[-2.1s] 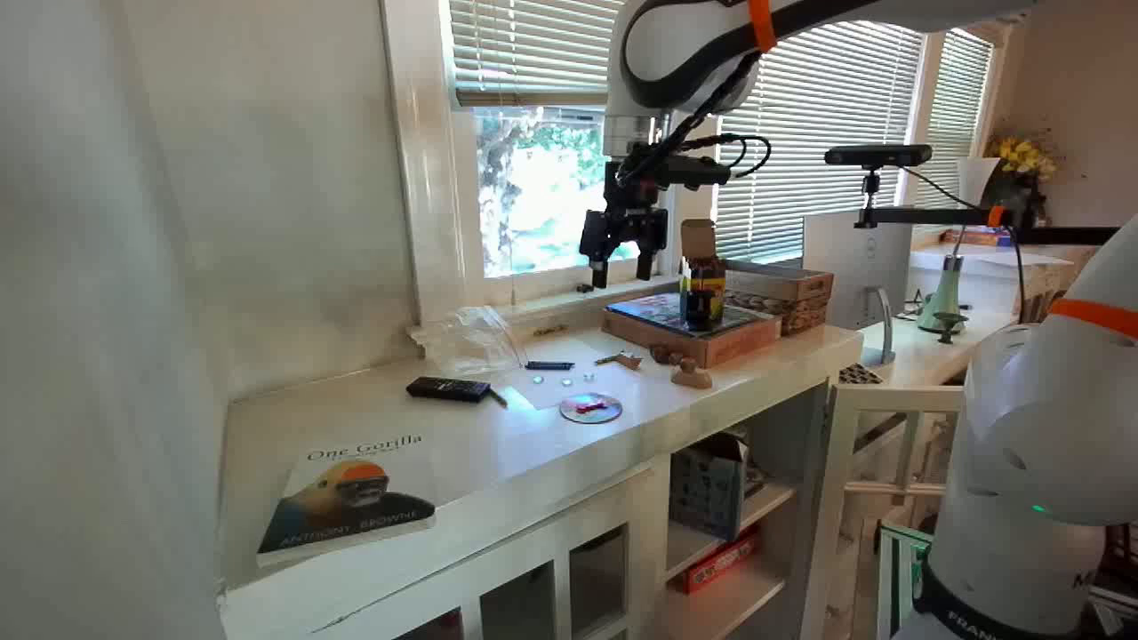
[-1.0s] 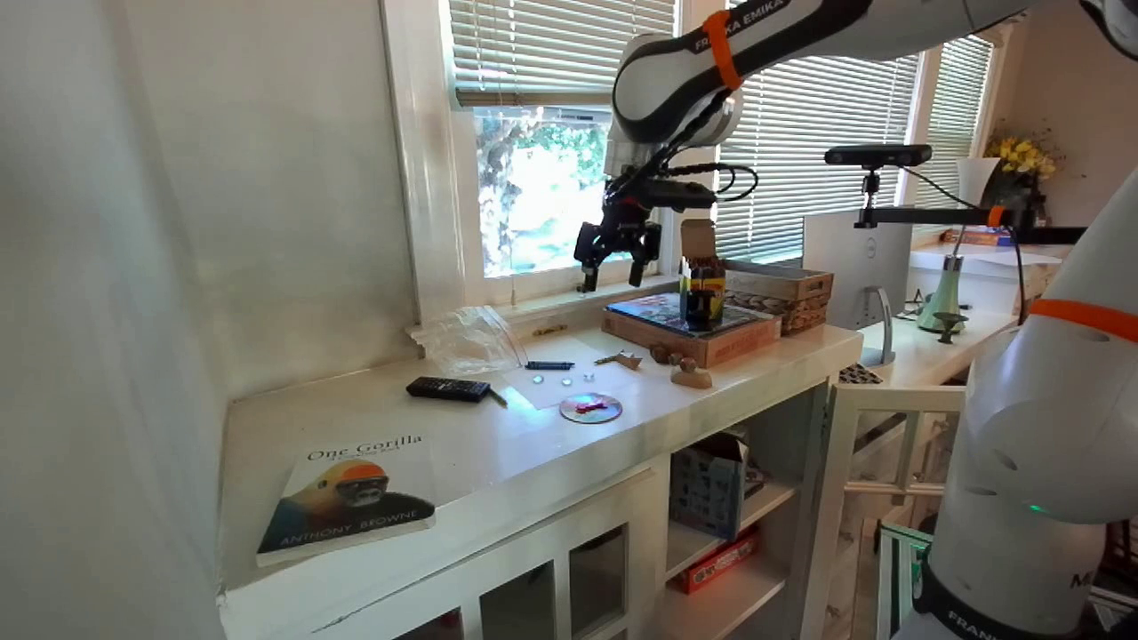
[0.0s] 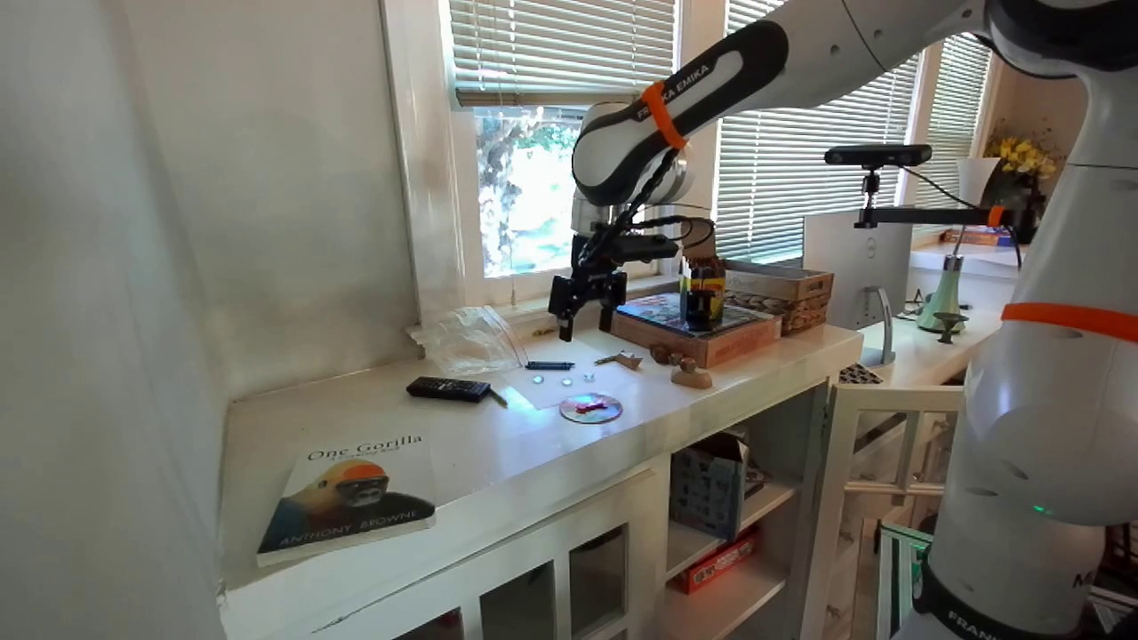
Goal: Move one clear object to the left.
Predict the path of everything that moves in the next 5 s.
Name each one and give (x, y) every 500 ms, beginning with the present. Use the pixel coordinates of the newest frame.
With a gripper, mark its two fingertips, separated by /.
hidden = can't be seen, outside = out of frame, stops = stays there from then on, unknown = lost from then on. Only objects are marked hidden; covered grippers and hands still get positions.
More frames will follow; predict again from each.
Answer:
small clear glass bead: (567, 382) (567, 382) (567, 382) (567, 382) (567, 382) (567, 382) (567, 382) (567, 382) (567, 382) (559, 373) (550, 365)
gripper: (603, 331)/(568, 341) (594, 338)/(557, 346) (569, 357)/(541, 366) (564, 357)/(544, 362) (571, 368)/(553, 373) (571, 375)/(559, 379) (575, 376)/(561, 382) (571, 377)/(562, 381) (572, 379)/(562, 383) (569, 378)/(562, 381) (554, 362)/(546, 365)

